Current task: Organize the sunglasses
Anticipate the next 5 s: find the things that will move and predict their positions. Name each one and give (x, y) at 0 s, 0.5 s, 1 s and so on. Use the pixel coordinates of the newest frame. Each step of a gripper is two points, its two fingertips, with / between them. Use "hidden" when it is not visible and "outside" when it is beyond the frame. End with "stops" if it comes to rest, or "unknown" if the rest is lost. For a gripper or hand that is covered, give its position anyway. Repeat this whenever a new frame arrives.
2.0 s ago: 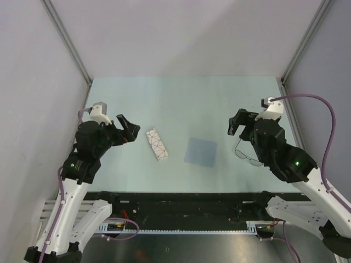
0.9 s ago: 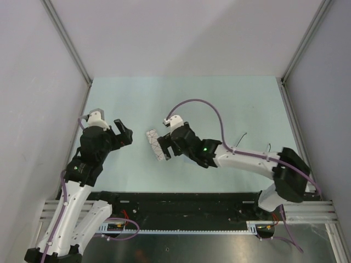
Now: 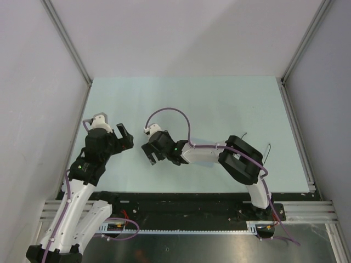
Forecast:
white patterned glasses case: (157, 145) (157, 145) (160, 126) (172, 106) (167, 120) (167, 122) (166, 123) (167, 126) (168, 129) (169, 132) (170, 133)
robot's left gripper: (113, 142)/(131, 136) (113, 142)/(131, 136) (121, 142)/(138, 136) (141, 117)/(150, 121) (152, 114)/(158, 118) (153, 114)/(158, 118) (154, 114)/(156, 117) (157, 115)/(159, 117) (158, 115)/(161, 119) (161, 119)/(163, 124) (165, 125)/(165, 125)
robot's right gripper: (151, 157)/(164, 148) (155, 155)/(164, 150) (161, 139)/(171, 134) (175, 123)/(185, 117) (171, 137)/(180, 130) (170, 140)/(178, 132) (170, 141)/(178, 133) (173, 142)/(181, 133) (174, 144)/(182, 135) (173, 150)/(180, 141) (172, 152)/(180, 141)

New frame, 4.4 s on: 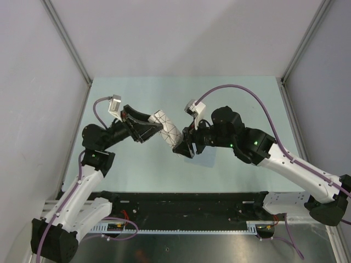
white patterned glasses case: (169, 131) (170, 133) (170, 134) (171, 134) (171, 133) (172, 134) (173, 135) (174, 136) (175, 134) (177, 131) (178, 128)
robot's left gripper: (161, 118)/(164, 125) (164, 124)/(164, 125) (165, 125)/(166, 125) (165, 124)/(165, 124) (164, 124)/(165, 125) (164, 126)/(165, 126) (159, 123)/(165, 130) (161, 124)/(168, 128) (162, 125)/(165, 127) (160, 125)/(165, 128) (156, 125)/(165, 129)
robot's right gripper: (173, 150)/(180, 141) (173, 151)/(180, 141) (167, 151)/(180, 135) (164, 143)/(179, 130) (173, 132)/(180, 128) (183, 126)/(183, 126) (184, 126)/(184, 126) (182, 128)/(182, 128) (182, 126)/(182, 126) (188, 122)/(188, 122) (187, 123)/(187, 123)

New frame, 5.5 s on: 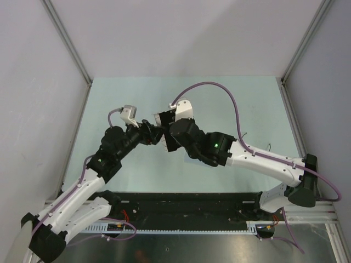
white patterned glasses case: (171, 130) (168, 130) (167, 130) (165, 131) (164, 133) (162, 134) (161, 135) (167, 133) (174, 133) (169, 142) (169, 144)
robot's left gripper: (154, 125)/(165, 127) (153, 125)/(164, 126) (157, 125)/(159, 125) (154, 125)/(156, 125) (152, 126)/(154, 126) (150, 128)/(152, 128) (147, 129)/(149, 129) (138, 128)/(153, 126) (135, 128)/(153, 126) (137, 134)/(154, 130) (144, 137)/(161, 133)
robot's right gripper: (179, 126)/(179, 126) (176, 127)/(176, 127) (173, 128)/(173, 128) (174, 127)/(174, 127) (174, 128)/(174, 128) (173, 128)/(173, 128) (171, 129)/(171, 129) (178, 127)/(178, 127) (182, 128)/(182, 128) (175, 138)/(175, 138) (173, 138)/(181, 139)

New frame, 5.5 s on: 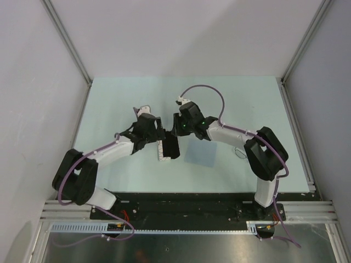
robot's left gripper: (148, 136)/(163, 133) (153, 139)/(161, 137) (157, 138)/(160, 137) (157, 138)/(160, 137) (157, 138)/(160, 137) (157, 138)/(160, 137) (157, 137)/(160, 136) (153, 138)/(156, 137) (151, 139)/(153, 137) (151, 140)/(155, 137) (150, 139)/(157, 134)
robot's right gripper: (173, 132)/(176, 132) (174, 138)/(174, 138) (170, 142)/(172, 142) (169, 141)/(173, 140) (165, 138)/(169, 137) (166, 137)/(167, 136) (167, 136)/(168, 136) (164, 136)/(165, 136) (162, 137)/(163, 137) (162, 136)/(166, 135) (163, 132)/(170, 131)

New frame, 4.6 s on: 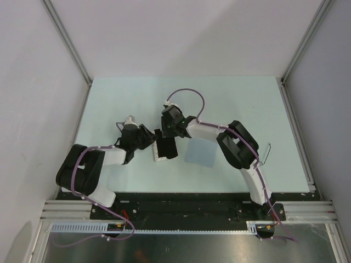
robot's left gripper: (151, 140)/(157, 136) (149, 137)/(157, 133) (153, 132)/(165, 130) (189, 129)/(199, 129) (188, 136)/(198, 137) (189, 137)/(196, 138) (190, 137)/(196, 138) (191, 138)/(195, 138) stops
robot's right gripper: (163, 135)/(167, 134) (163, 128)/(172, 127) (196, 129)/(207, 129) (217, 139)/(224, 140) (216, 142)/(222, 143) (215, 144)/(220, 145) (215, 143)/(218, 143) (215, 142)/(216, 142) stops

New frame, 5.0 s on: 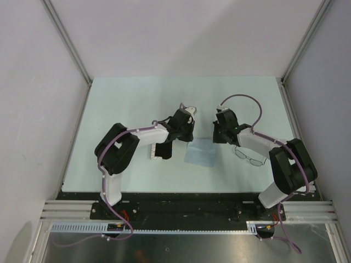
blue cleaning cloth: (200, 152) (200, 154) (200, 155) (200, 157) stops
robot's left gripper: (193, 139)/(193, 139) (191, 142)/(191, 142) (193, 144)/(193, 144) (191, 149)/(191, 149) (191, 151)/(191, 151) (189, 151)/(192, 152) (189, 147)/(193, 149) (191, 152)/(194, 153) (191, 150)/(194, 152) (195, 147)/(198, 148) (196, 149)/(199, 150)
robot's right gripper: (214, 140)/(214, 140) (213, 141)/(213, 141) (214, 150)/(214, 150) (212, 153)/(212, 153) (212, 156)/(212, 156) (210, 157)/(213, 157) (209, 154)/(212, 154) (210, 157)/(211, 157) (210, 156)/(211, 156) (206, 151)/(207, 151) (204, 151)/(204, 151)

